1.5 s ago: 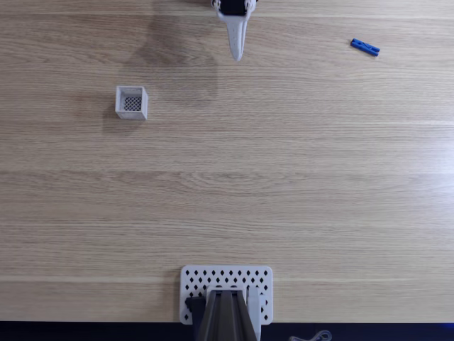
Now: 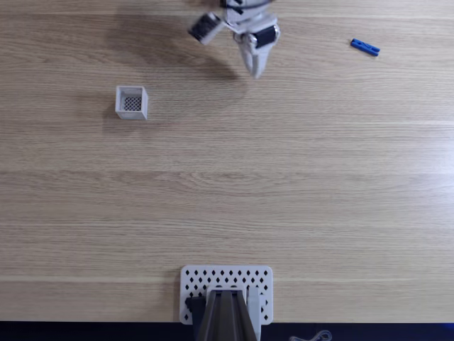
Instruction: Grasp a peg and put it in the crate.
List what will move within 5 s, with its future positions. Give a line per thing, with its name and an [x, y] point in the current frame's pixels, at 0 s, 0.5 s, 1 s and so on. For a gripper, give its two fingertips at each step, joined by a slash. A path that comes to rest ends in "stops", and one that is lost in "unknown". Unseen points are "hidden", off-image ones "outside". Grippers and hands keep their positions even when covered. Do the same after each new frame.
blue clothes peg: [365, 48] [365, 48] [365, 48] [365, 48] [365, 48] [365, 48] [365, 48] [361, 51] [358, 54] [344, 76] [248, 114]
gripper: [256, 74]/[256, 74] [289, 84]/[289, 84] [325, 64]/[325, 64] [343, 38]/[343, 38] [349, 35]/[353, 31] [365, 43]/[375, 32] [361, 58]/[373, 48] [353, 57]/[364, 47] [351, 55]/[354, 53] [352, 78]/[355, 76] [239, 118]/[243, 118]

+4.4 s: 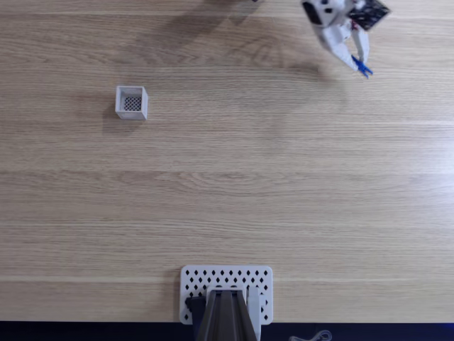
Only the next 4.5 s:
blue clothes peg: [362, 66] [272, 116] [155, 107] [134, 101] [113, 95] [125, 101] [128, 103] stops
gripper: [358, 68]/[360, 66] [271, 115]/[275, 115] [162, 105]/[166, 106] [125, 97]/[128, 99] [120, 94]/[122, 96] [125, 94]/[128, 97] [126, 94]/[127, 95] [189, 105]/[189, 105] [239, 71]/[239, 71] [239, 64]/[239, 64]

